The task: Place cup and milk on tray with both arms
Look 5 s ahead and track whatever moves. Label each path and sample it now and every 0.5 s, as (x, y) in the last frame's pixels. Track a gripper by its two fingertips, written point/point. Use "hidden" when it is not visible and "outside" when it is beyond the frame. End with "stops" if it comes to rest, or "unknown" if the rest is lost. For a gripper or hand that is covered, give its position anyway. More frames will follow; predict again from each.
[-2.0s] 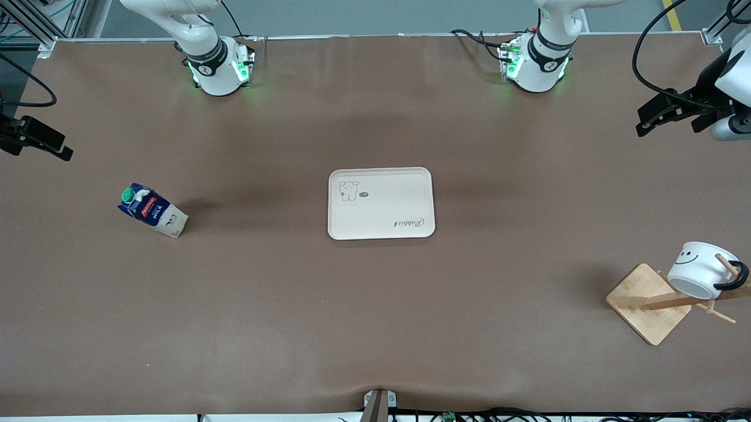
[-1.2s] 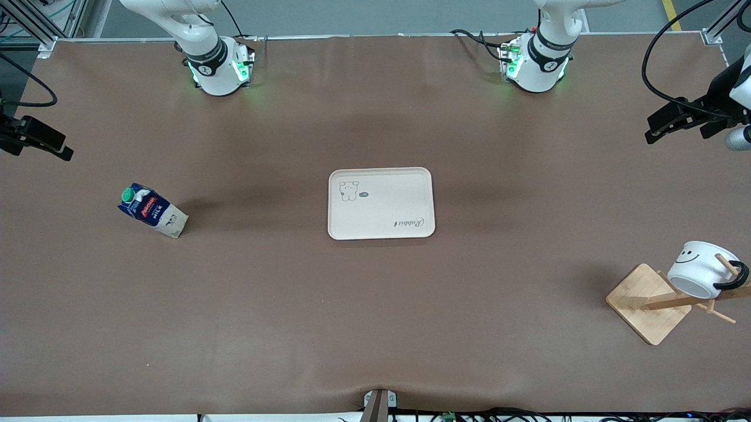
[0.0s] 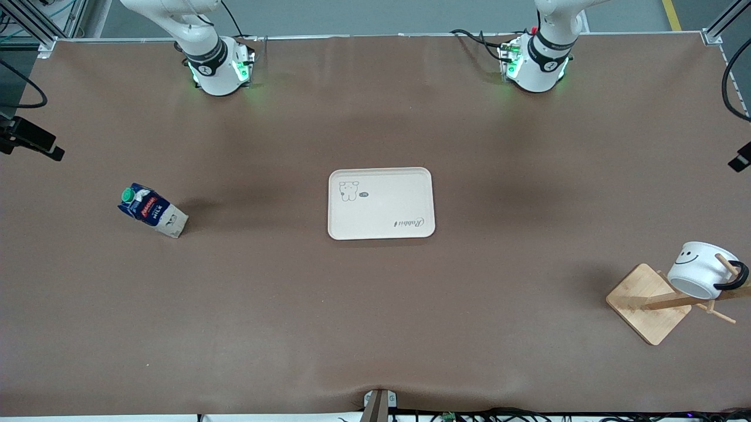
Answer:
white smiley cup: (704, 271) (704, 271) (704, 271) (704, 271) (704, 271) (704, 272) (707, 270) (706, 268) (694, 258) (672, 242) (650, 228)
robot's left gripper: (734, 171)/outside (717, 210)/(746, 193) (704, 239)/(733, 227) (701, 252)/(730, 245) (699, 258)/(725, 252) (691, 265)/(709, 262) (694, 267)/(698, 266) (691, 269)/(693, 268) (677, 251)/(679, 251) (665, 233)/(666, 233) (623, 226)/(625, 226)
robot's right gripper: (13, 150)/(60, 156) (18, 154)/(63, 161) (19, 159)/(64, 166) (31, 172)/(77, 179) (59, 184)/(100, 191) (58, 180)/(97, 190) (64, 178)/(102, 190) (77, 180)/(114, 193) (90, 189)/(124, 201) (100, 195)/(132, 207) (105, 191)/(137, 203)

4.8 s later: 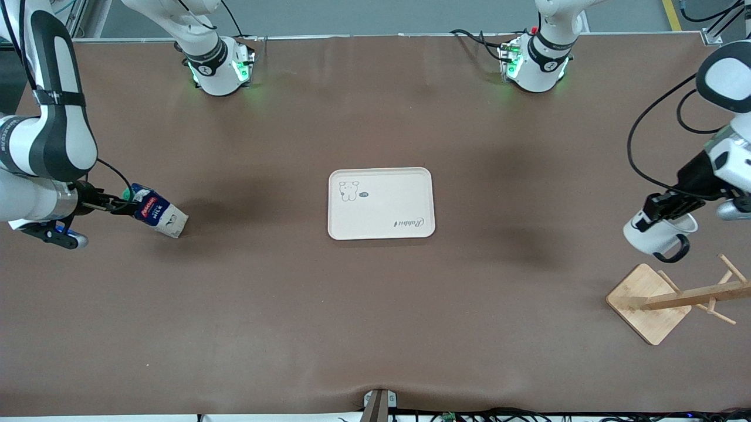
blue and white milk carton: (154, 211) (153, 211) (153, 211) (153, 211) (143, 207) (133, 204) (144, 201) (181, 198) (215, 195) (256, 193) (305, 189)
white smiley cup: (659, 233) (638, 222) (616, 211) (595, 199) hidden hidden hidden hidden (415, 190) hidden (417, 190)
robot's left gripper: (642, 230)/(644, 230) (613, 222)/(615, 222) (611, 202)/(613, 202) (582, 196)/(584, 195) (502, 207)/(504, 206) (449, 207)/(451, 206) (412, 200)/(414, 199) (402, 194)/(403, 194) (402, 197)/(404, 195) (391, 206)/(411, 195) (424, 222)/(454, 204)
robot's right gripper: (102, 193)/(134, 205) (112, 192)/(143, 204) (123, 191)/(152, 202) (129, 193)/(146, 200) (112, 193)/(129, 199) (99, 181)/(118, 187) (115, 180)/(133, 186) (134, 179)/(154, 182) (189, 176)/(210, 178) (229, 172)/(249, 175) (290, 167)/(310, 169)

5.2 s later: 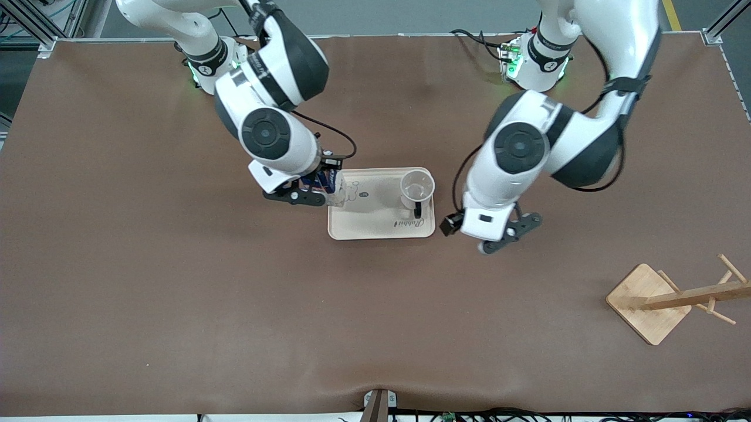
blue and white milk carton: (326, 186) (349, 189) stops
robot's left gripper: (453, 229)/(485, 211) (502, 241)/(534, 221) (559, 241)/(596, 225) (595, 228)/(636, 214) (644, 202)/(693, 194) (633, 159)/(685, 152) (653, 142)/(705, 134) (644, 165)/(691, 158) (631, 164)/(677, 158) (627, 151)/(675, 147) (625, 147)/(673, 145)
robot's right gripper: (308, 164)/(328, 167) (328, 169)/(347, 172) (338, 181)/(357, 183) (336, 181)/(354, 182) (333, 177)/(351, 177) (335, 177)/(353, 177) (336, 184)/(368, 184) (334, 185)/(368, 184) (324, 181)/(360, 182) (308, 182)/(346, 185) (251, 187)/(292, 194)

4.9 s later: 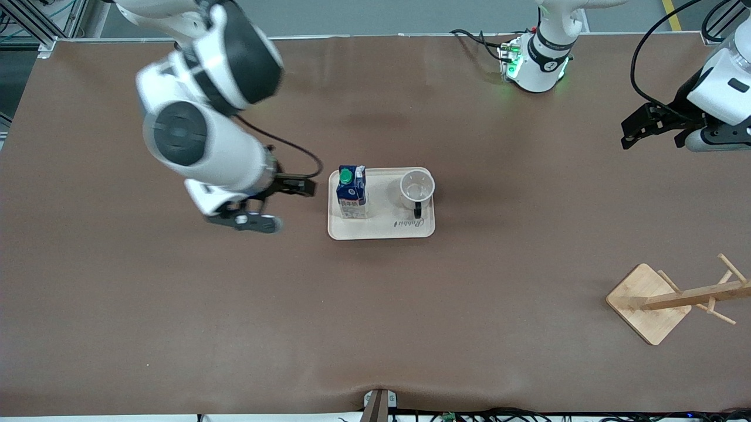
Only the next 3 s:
robot's right gripper: (266, 185)/(306, 192) (185, 170)/(231, 181) (90, 171)/(136, 182) (48, 168)/(96, 173) (34, 158)/(84, 161) (26, 147)/(79, 149) (21, 148)/(74, 146)

